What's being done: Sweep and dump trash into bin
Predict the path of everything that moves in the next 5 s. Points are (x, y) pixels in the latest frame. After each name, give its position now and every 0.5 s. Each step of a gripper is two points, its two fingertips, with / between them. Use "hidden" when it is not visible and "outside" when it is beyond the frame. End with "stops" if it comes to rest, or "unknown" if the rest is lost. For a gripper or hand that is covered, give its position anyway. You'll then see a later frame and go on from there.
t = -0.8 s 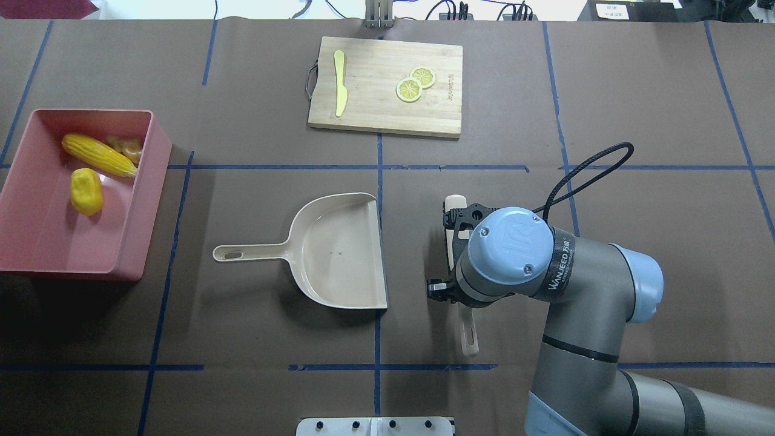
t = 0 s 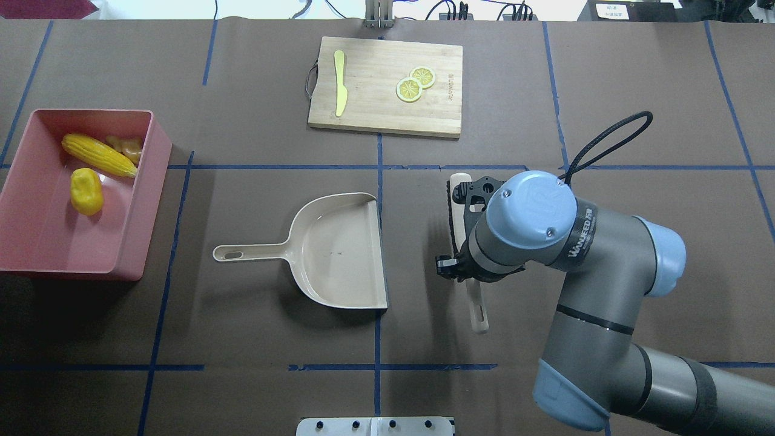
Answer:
white hand brush with black bristles: (466, 245) (549, 232) (631, 220) (704, 218) (741, 245) (746, 251) (737, 249) stops
robot's right gripper: (463, 274)/(477, 274) (530, 236)/(543, 234) (630, 217)/(643, 215) (702, 253)/(715, 252) (741, 285)/(754, 284) (743, 291)/(759, 290) (734, 281)/(774, 279) outside outside outside outside

